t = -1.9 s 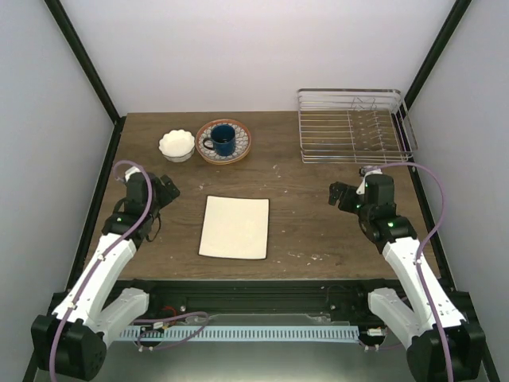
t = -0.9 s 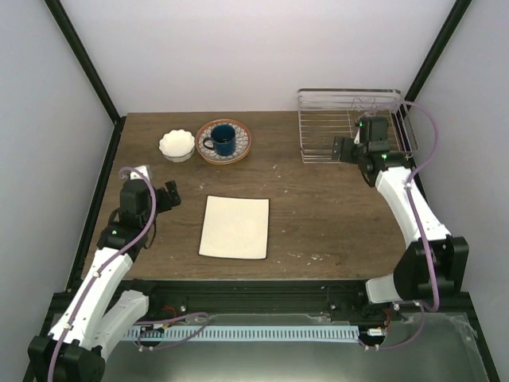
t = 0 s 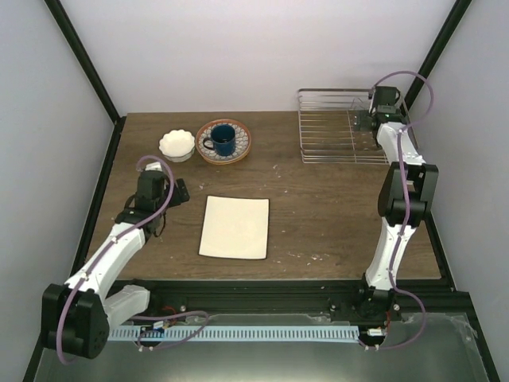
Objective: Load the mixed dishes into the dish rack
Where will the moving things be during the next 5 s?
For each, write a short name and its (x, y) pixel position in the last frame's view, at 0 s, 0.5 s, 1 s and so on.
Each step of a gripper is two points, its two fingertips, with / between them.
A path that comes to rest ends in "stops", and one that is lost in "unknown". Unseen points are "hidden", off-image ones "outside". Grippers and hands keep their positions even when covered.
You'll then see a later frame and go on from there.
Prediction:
wire dish rack: (355, 128) (355, 128) (355, 128) (355, 128) (349, 130) (331, 141) (324, 157) (324, 168) stops
robot's right gripper: (362, 120)/(390, 119) (364, 131)/(390, 130) (362, 131)/(388, 131) (357, 141)/(383, 142) (351, 149)/(376, 150) (325, 165)/(350, 163) (328, 186)/(355, 183) (325, 193)/(351, 189) (327, 187)/(355, 182) (341, 165)/(372, 164) (385, 140)/(413, 151)

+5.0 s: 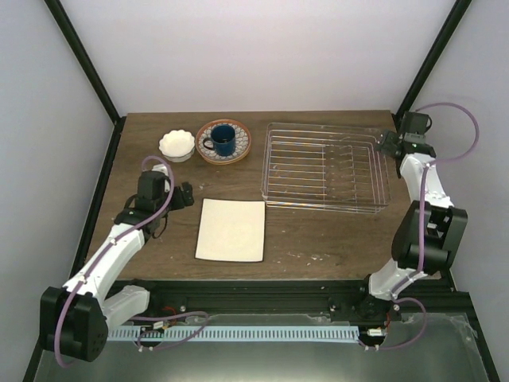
robot's left gripper: (163, 192)/(190, 187) (165, 192)/(192, 187) (165, 191)/(192, 186) (164, 192)/(191, 187) (157, 189)/(185, 183) (148, 164)/(175, 155) (139, 161)/(164, 151) (142, 158)/(164, 147) (151, 153)/(162, 147) (158, 149)/(161, 148) (158, 160)/(158, 159)
robot's right gripper: (385, 140)/(414, 151) (363, 142)/(388, 152) (355, 136)/(377, 142) (347, 134)/(370, 138) (369, 119)/(398, 125) (321, 151)/(351, 151) (328, 170)/(358, 172) (328, 179)/(358, 181) (328, 177)/(359, 179) (330, 178)/(361, 182) (326, 180)/(356, 182)

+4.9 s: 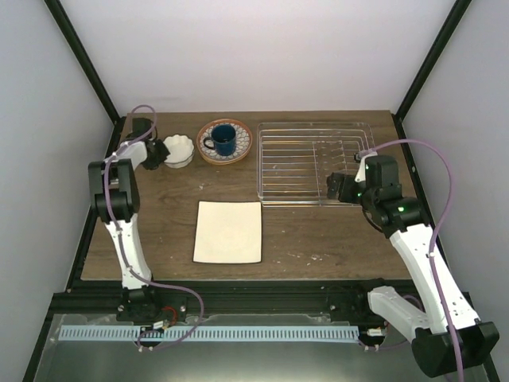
white scalloped bowl: (177, 151) (173, 158) (183, 175) (194, 187) (196, 191) (197, 194) (202, 197) stops
robot's left gripper: (159, 158)/(160, 157) (153, 182)/(154, 182) (166, 178)/(167, 178) (178, 187)/(179, 187) (179, 191)/(180, 190) (180, 196)/(181, 196) (188, 197)/(189, 197) (188, 196)/(189, 195) stops
robot's right gripper: (328, 180)/(358, 183) (296, 184)/(320, 183) (250, 175)/(270, 169) (225, 178)/(243, 171) (219, 183)/(235, 175) (218, 183)/(235, 174) (214, 190)/(229, 184) (213, 193)/(223, 188) (213, 193)/(222, 190) (212, 196)/(221, 193) (216, 193)/(221, 192)

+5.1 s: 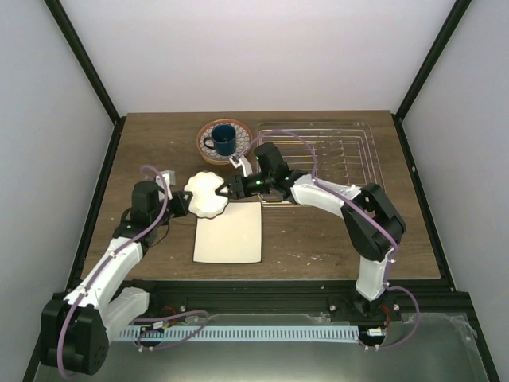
white scalloped bowl: (206, 195) (208, 196) (208, 197) (211, 196) (212, 199) (216, 198) (230, 181) (254, 155) (281, 143) (288, 145) (292, 149)
robot's left gripper: (190, 193)/(191, 193) (192, 195)/(193, 195) (195, 197)/(195, 197) (199, 196)/(200, 196) (200, 197)/(208, 195) (190, 200)/(210, 196) (176, 194)/(197, 189) stops
robot's right gripper: (216, 193)/(221, 192) (217, 195)/(223, 194) (216, 194)/(223, 193) (216, 192)/(222, 191) (215, 196)/(220, 194) (220, 194)/(226, 191) (231, 176)/(240, 172) (253, 155)/(265, 150) (272, 133)/(285, 127) (286, 146)/(295, 139) (290, 153)/(298, 145)

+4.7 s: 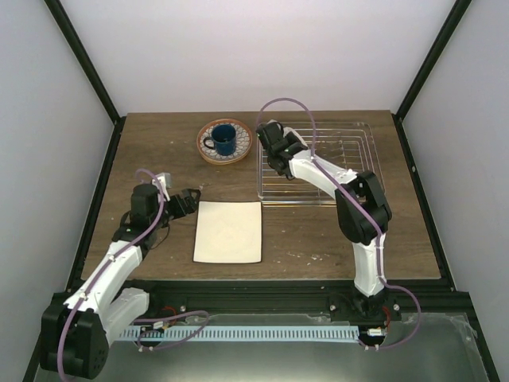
white scalloped bowl: (290, 146) (294, 151) (291, 158) (288, 163) stops
dark blue mug: (224, 140) (224, 140) (224, 140) (224, 140) (224, 140) (224, 140) (224, 140) (224, 141) (223, 140) (216, 141) (212, 141)
robot's left gripper: (178, 198)/(199, 192) (177, 197)/(199, 191) (177, 197)/(199, 191) (179, 200)/(200, 194) (182, 182)/(204, 176) (192, 126)/(216, 127) (225, 129)/(247, 141) (218, 134)/(240, 146) (225, 138)/(229, 140) (226, 140)/(227, 140) (208, 121)/(209, 121)
robot's right gripper: (288, 146)/(296, 139) (290, 152)/(297, 144) (281, 165)/(299, 147) (272, 175)/(290, 156) (271, 166)/(294, 149) (276, 180)/(303, 170) (283, 195)/(310, 186) (285, 200)/(313, 192) (286, 201)/(314, 193) (285, 202)/(313, 194) (270, 203)/(293, 194)

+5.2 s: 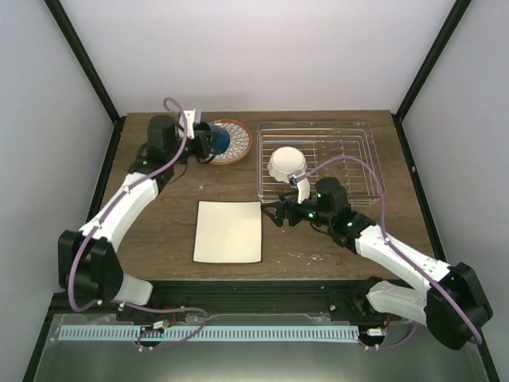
dark blue mug: (214, 140) (217, 169) (216, 180) (217, 183) (221, 182) (221, 180) (220, 178) (251, 154) (268, 159) (278, 169) (278, 176)
robot's left gripper: (216, 133)/(217, 133) (216, 163)/(217, 163) (211, 174)/(212, 174) (210, 178)/(210, 178) (215, 177)/(216, 177) (215, 178)/(216, 178) (211, 182)/(219, 183) (188, 181)/(207, 178) (179, 182)/(204, 178) (171, 181)/(199, 175) (170, 181)/(197, 175)
robot's right gripper: (261, 208)/(278, 197) (247, 212)/(250, 203) (237, 213)/(238, 206) (229, 205)/(229, 198) (223, 202)/(223, 197) (223, 199)/(223, 197) (224, 195)/(225, 194) (255, 170)/(256, 170) (282, 169)/(285, 168) (290, 185)/(292, 183) (287, 186)/(289, 184)

